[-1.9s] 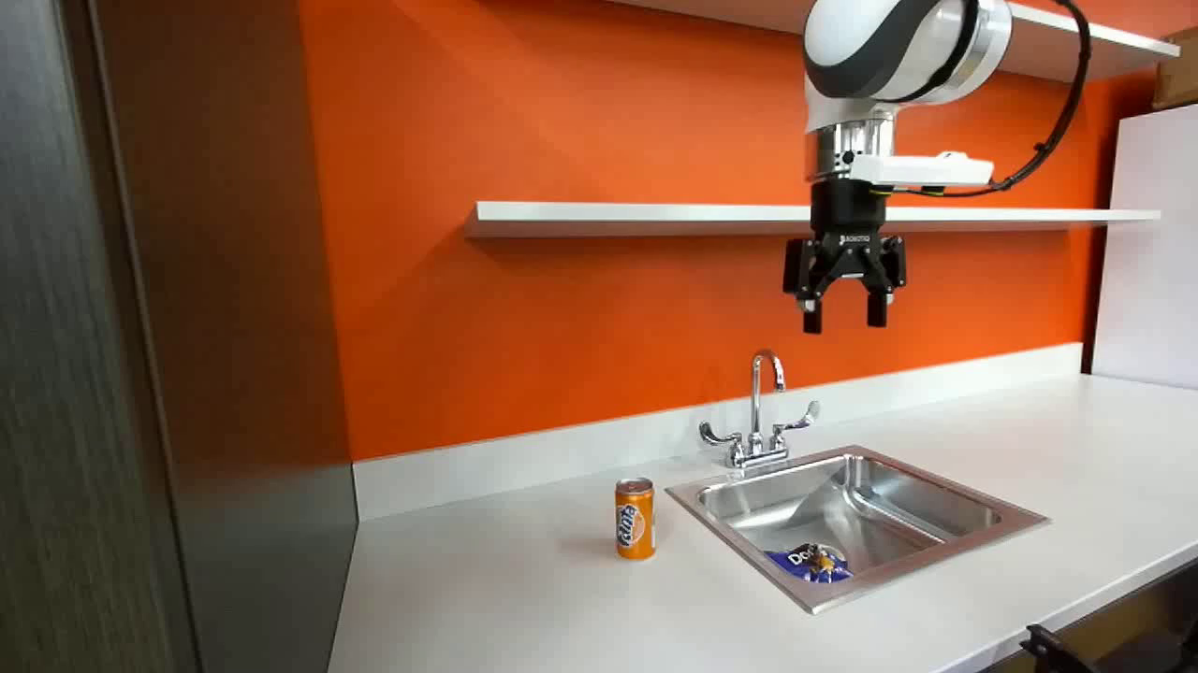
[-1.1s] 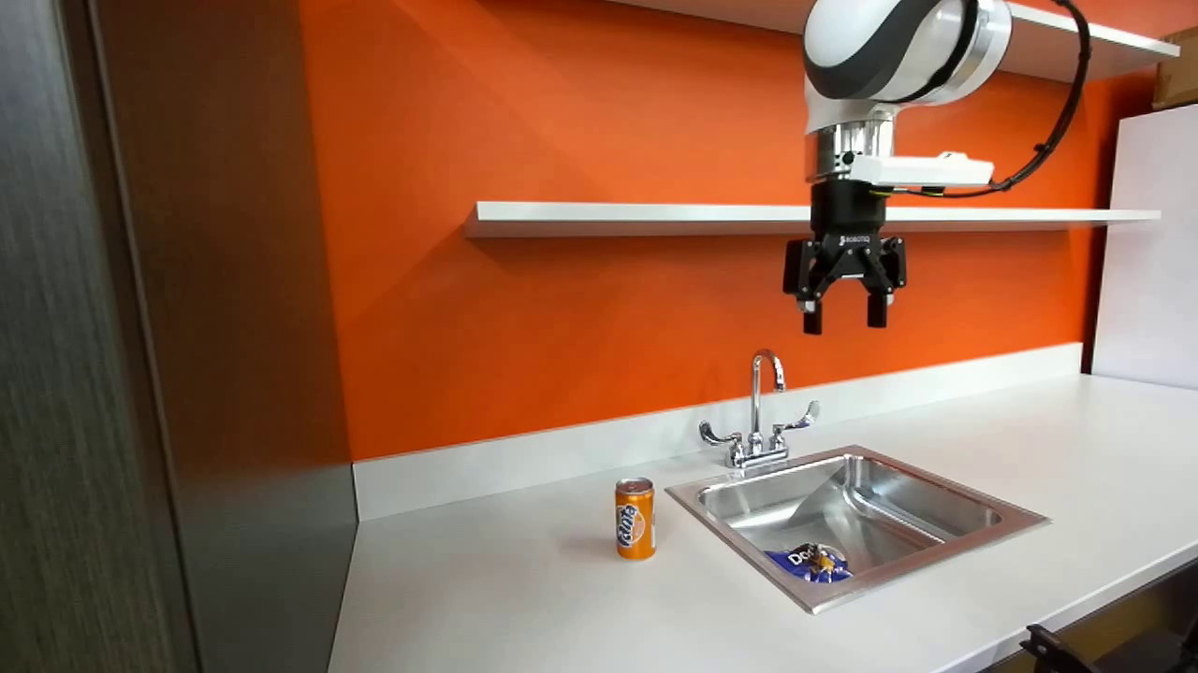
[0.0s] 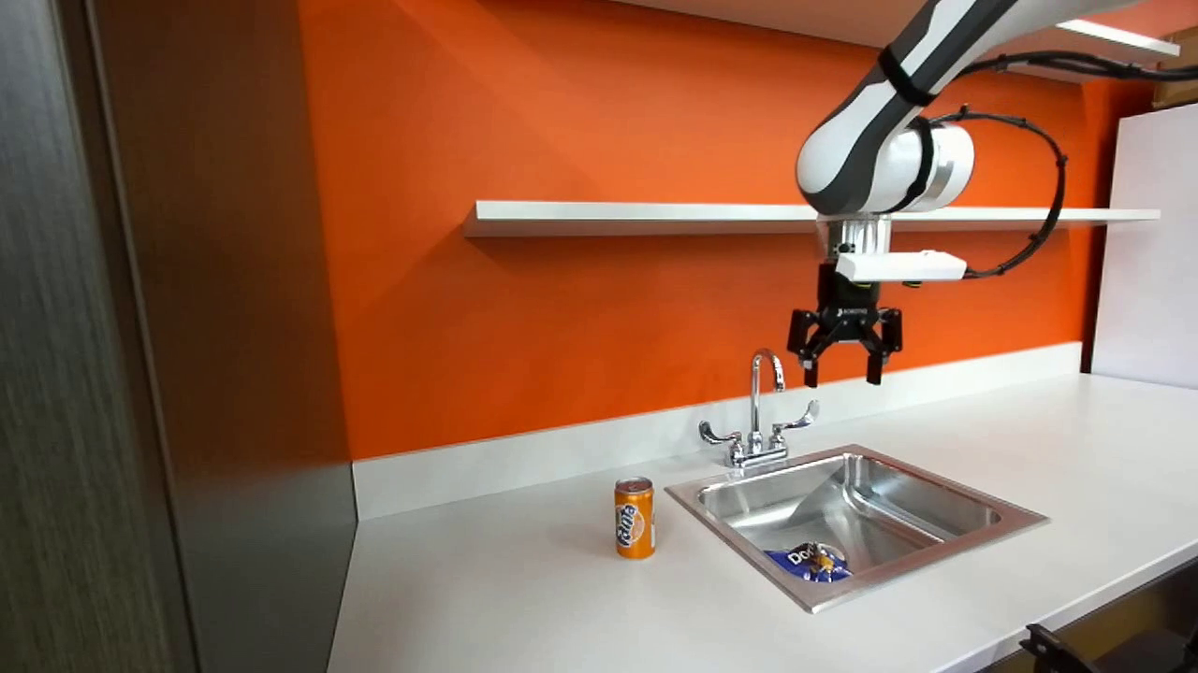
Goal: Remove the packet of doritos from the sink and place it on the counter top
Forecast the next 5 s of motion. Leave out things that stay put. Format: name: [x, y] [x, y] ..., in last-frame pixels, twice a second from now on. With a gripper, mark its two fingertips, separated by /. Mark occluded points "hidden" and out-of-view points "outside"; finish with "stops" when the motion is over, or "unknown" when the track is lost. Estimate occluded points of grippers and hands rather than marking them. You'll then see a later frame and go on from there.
gripper: [871, 382]/[815, 386] [849, 427]/[797, 433] [841, 465]/[790, 472] [835, 494]/[783, 501] [839, 510]/[786, 516] [848, 522]/[793, 528] [850, 537]/[795, 543] [852, 550]/[797, 557] [858, 559]/[803, 567] [855, 557]/[801, 566] [841, 564]/[811, 569]

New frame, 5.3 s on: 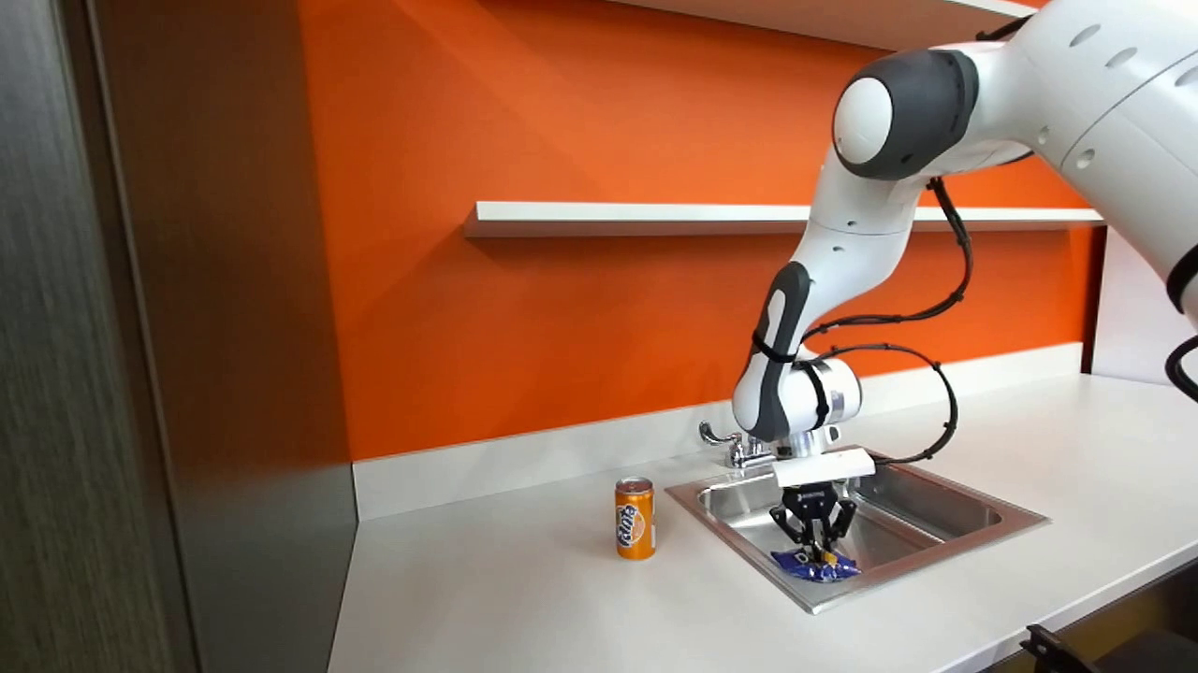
blue Doritos packet: [814, 570] [813, 550] [811, 530] [802, 511] [788, 493] [758, 493] [725, 518] [712, 543] [717, 558] [721, 570] [721, 570]
gripper: [830, 564]/[818, 566] [820, 557]/[820, 557] [816, 527]/[815, 527] [807, 491]/[807, 491] [795, 472]/[795, 472] [756, 470]/[756, 471] [724, 496]/[723, 496] [709, 521]/[708, 521] [715, 541]/[715, 541] [725, 533]/[710, 549] [731, 483]/[694, 516]

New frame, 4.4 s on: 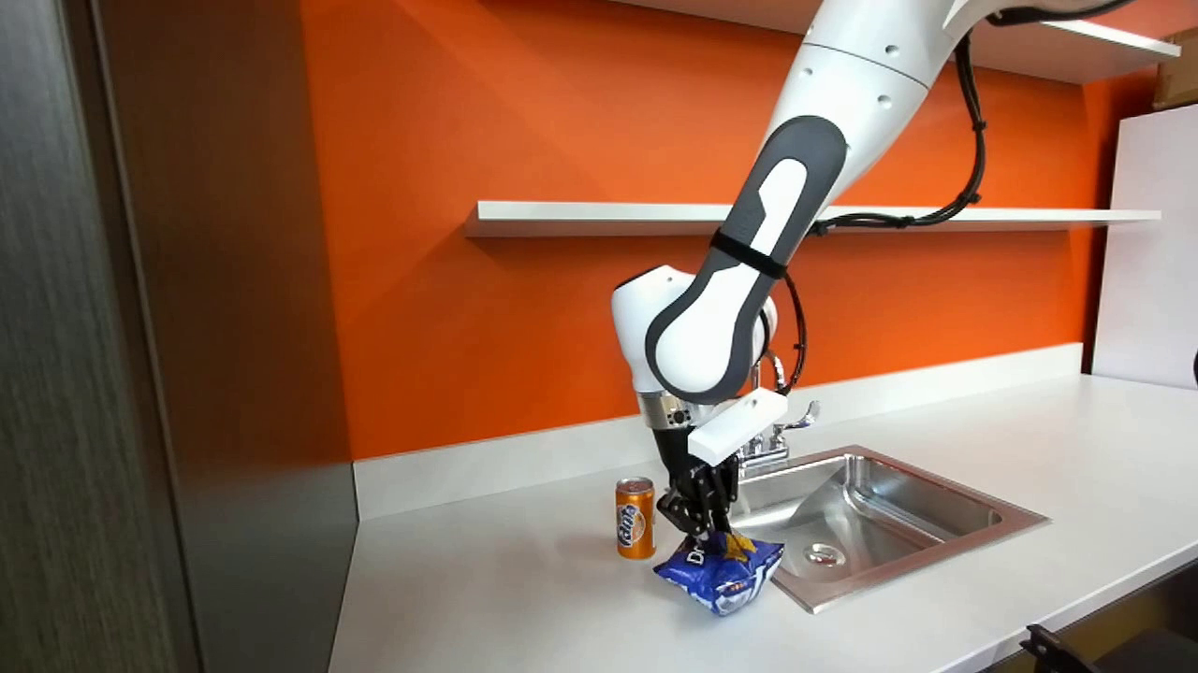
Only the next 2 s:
gripper: [723, 538]/[712, 549] [730, 493]/[697, 524] [737, 460]/[692, 489] [765, 431]/[714, 452] [803, 421]/[748, 439]

